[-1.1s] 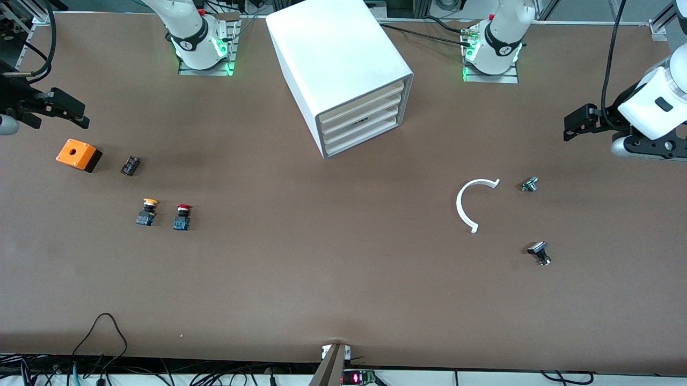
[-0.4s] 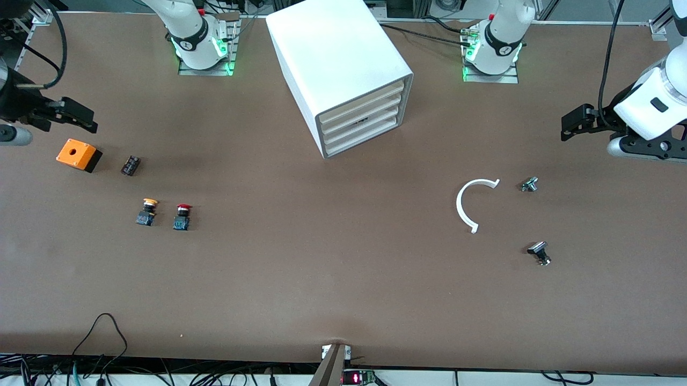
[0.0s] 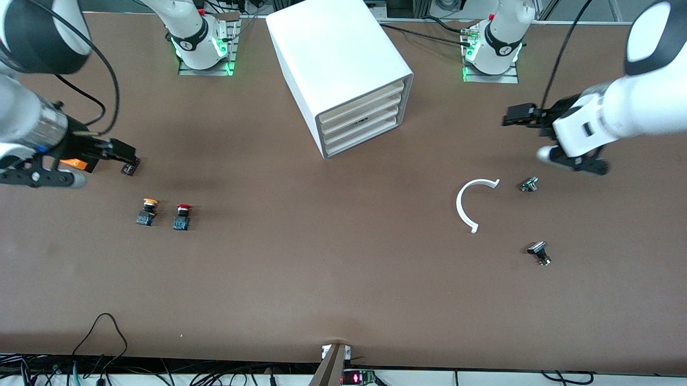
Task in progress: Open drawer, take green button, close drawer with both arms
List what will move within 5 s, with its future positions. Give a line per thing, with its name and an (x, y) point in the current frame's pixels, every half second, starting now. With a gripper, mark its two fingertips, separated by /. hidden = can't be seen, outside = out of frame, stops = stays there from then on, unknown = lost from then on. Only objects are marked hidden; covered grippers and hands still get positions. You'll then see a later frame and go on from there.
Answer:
white drawer: (350, 112) (350, 112) (350, 112) (350, 112) (350, 112) (350, 112) (357, 123) (367, 136) (374, 146) stops
robot's left gripper: (505, 122)/(539, 132) (422, 132)/(439, 148) (394, 126)/(402, 143) (384, 124)/(386, 137) (377, 117)/(377, 128) (374, 118)/(374, 120) (390, 145)/(391, 148) (401, 162)/(402, 169) (413, 169)/(417, 182) (431, 177)/(443, 188) (451, 187)/(473, 192)
robot's right gripper: (93, 160)/(132, 162) (155, 194)/(190, 204) (212, 193)/(242, 208) (260, 184)/(289, 201) (286, 181)/(311, 201) (304, 185)/(328, 206) (319, 191)/(341, 214) (351, 172)/(371, 195) (377, 145)/(395, 167) (376, 149)/(392, 171) (382, 156)/(389, 165)

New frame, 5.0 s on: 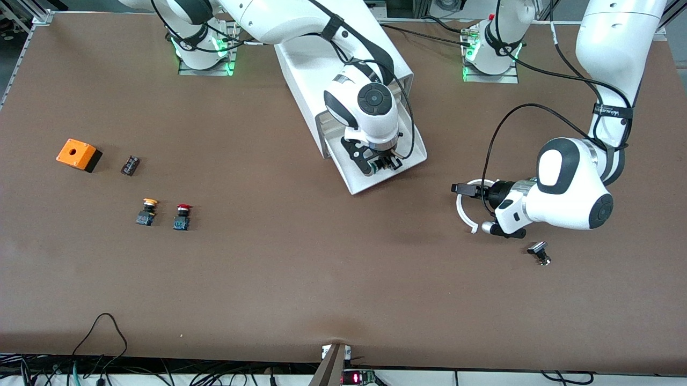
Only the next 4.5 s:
white drawer: (374, 146) (374, 146) (374, 146) (371, 142) (364, 132) (350, 112) stops
green push button: (376, 165) (360, 178) (307, 199) (238, 223) (209, 229) stops
robot's left gripper: (452, 187)/(474, 192) (457, 191)/(482, 193) (454, 200)/(481, 195) (407, 202)/(432, 191) (377, 170)/(403, 164) (353, 144)/(379, 139) (349, 140)/(375, 136) (382, 176)/(410, 169) (450, 201)/(486, 197) (549, 176)/(593, 181)
robot's right gripper: (382, 156)/(389, 165) (370, 172)/(379, 181) (308, 186)/(322, 191) (215, 218)/(229, 219) (201, 224)/(213, 224) (195, 225)/(217, 225) (164, 227)/(196, 225) (97, 194)/(134, 194) (60, 134)/(104, 137) (49, 101)/(96, 105)

